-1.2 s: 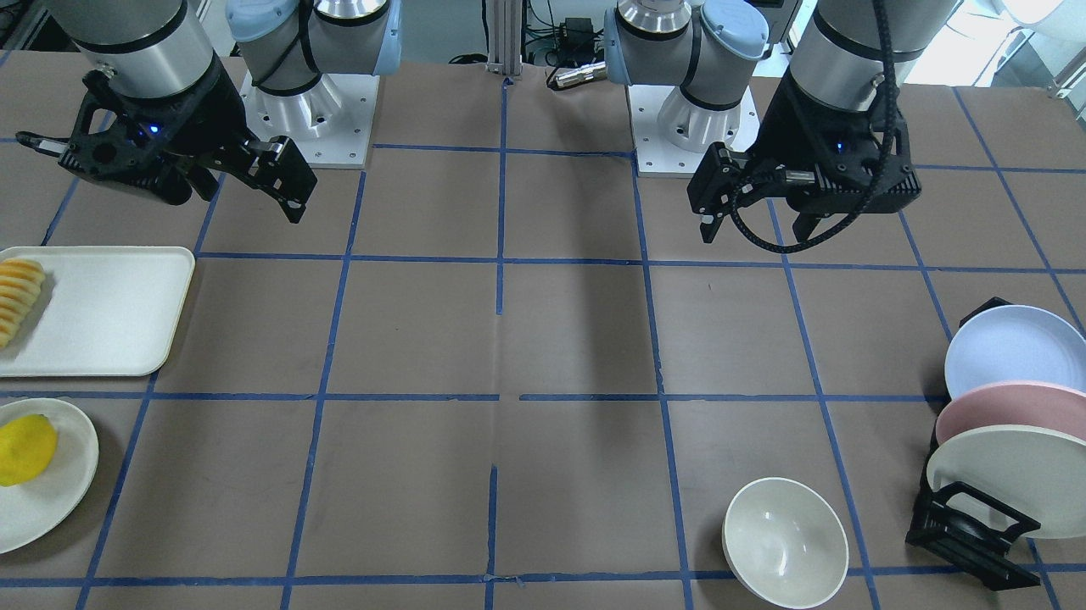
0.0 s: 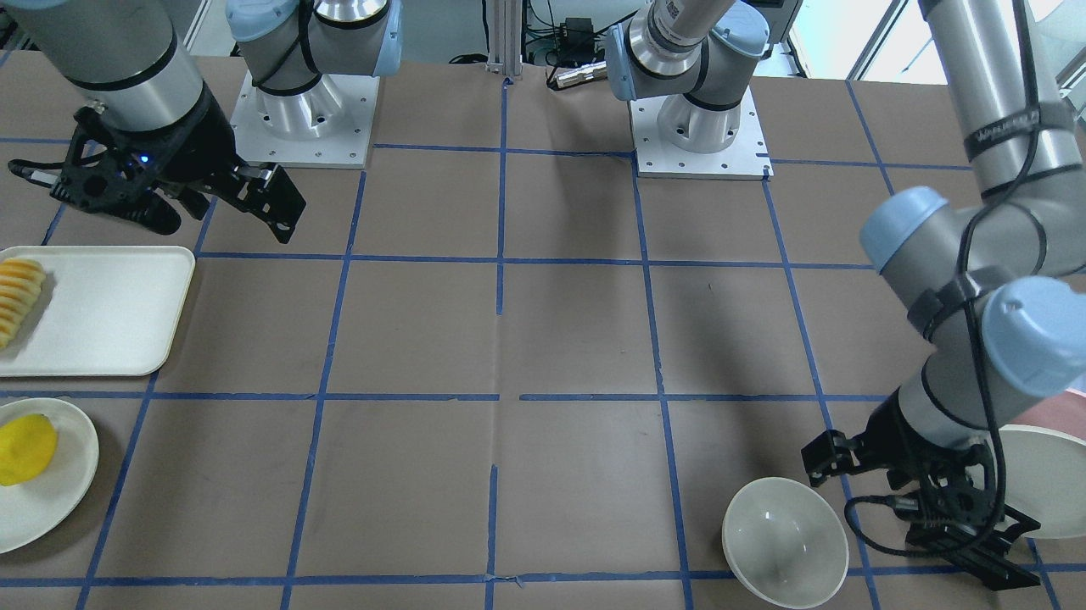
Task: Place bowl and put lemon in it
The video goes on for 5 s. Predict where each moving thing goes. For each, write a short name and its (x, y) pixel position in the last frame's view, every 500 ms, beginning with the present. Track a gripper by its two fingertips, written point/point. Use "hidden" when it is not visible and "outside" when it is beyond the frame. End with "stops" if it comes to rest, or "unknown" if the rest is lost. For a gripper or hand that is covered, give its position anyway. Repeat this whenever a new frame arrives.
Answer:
white bowl: (786, 542) (786, 542) (786, 542) (764, 525) (723, 493) (676, 457) (539, 377) (497, 360) (497, 372) (498, 378) (500, 381)
yellow lemon: (24, 449) (24, 449) (24, 449) (24, 449) (24, 449) (24, 448) (21, 428) (45, 408) (81, 387) (149, 383) (228, 384)
robot's left gripper: (888, 476)/(815, 473) (877, 544)/(809, 542) (851, 554)/(791, 552) (815, 553)/(809, 553) (788, 512)/(788, 512) (678, 405)/(678, 405) (569, 357)/(569, 357) (537, 365)/(537, 365) (548, 381)/(548, 381) (558, 389)/(540, 388) (607, 379)/(542, 372)
robot's right gripper: (286, 233)/(207, 212) (168, 313)/(92, 290) (69, 400)/(1, 373) (25, 444)/outside (39, 453)/outside (51, 452)/outside (48, 438)/(6, 425) (53, 400)/(9, 386) (117, 385)/(68, 372) (201, 377)/(151, 364) (266, 374)/(215, 361)

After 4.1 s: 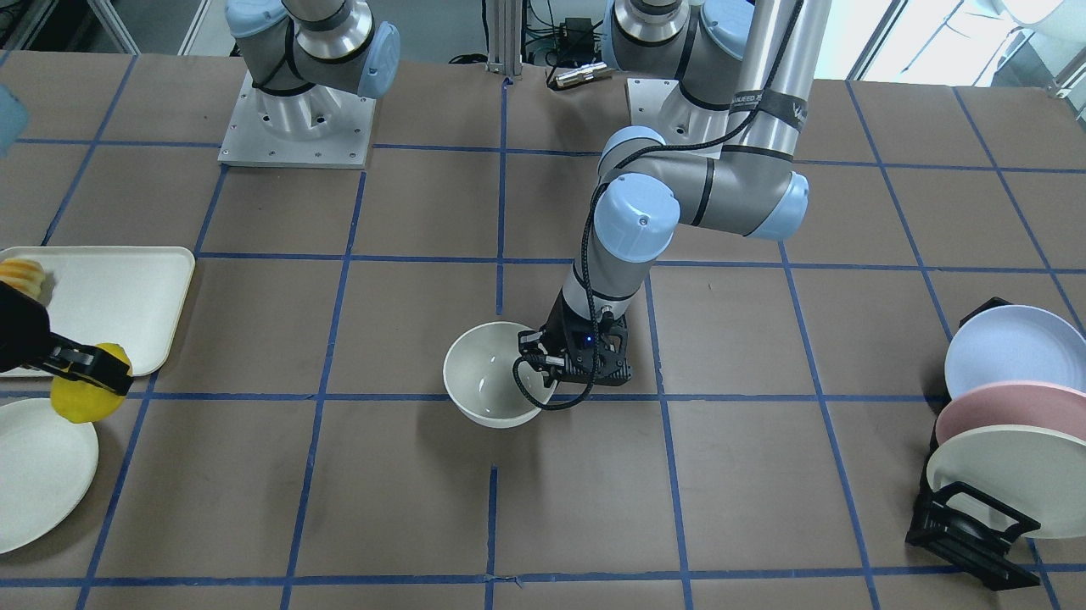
yellow lemon: (88, 383) (167, 384) (245, 384) (323, 385) (385, 393) (446, 401) (493, 406) (497, 404) stops
robot's left gripper: (549, 385)/(549, 385) (565, 388)/(534, 386) (631, 372)/(564, 364) (770, 279)/(691, 274) (795, 242)/(713, 239) (794, 230)/(712, 226) (799, 228)/(717, 225) (806, 227)/(723, 225) (809, 226)/(725, 223) (807, 211)/(723, 207) (804, 204)/(719, 200)
robot's right gripper: (135, 383)/(86, 370) (217, 376)/(166, 363) (281, 374)/(229, 362) (354, 375)/(303, 365) (449, 391)/(401, 379) (501, 399)/(456, 387) (516, 400)/(472, 389) (522, 400)/(479, 390) (530, 399)/(470, 386) (486, 388)/(412, 380) (367, 331)/(285, 324)

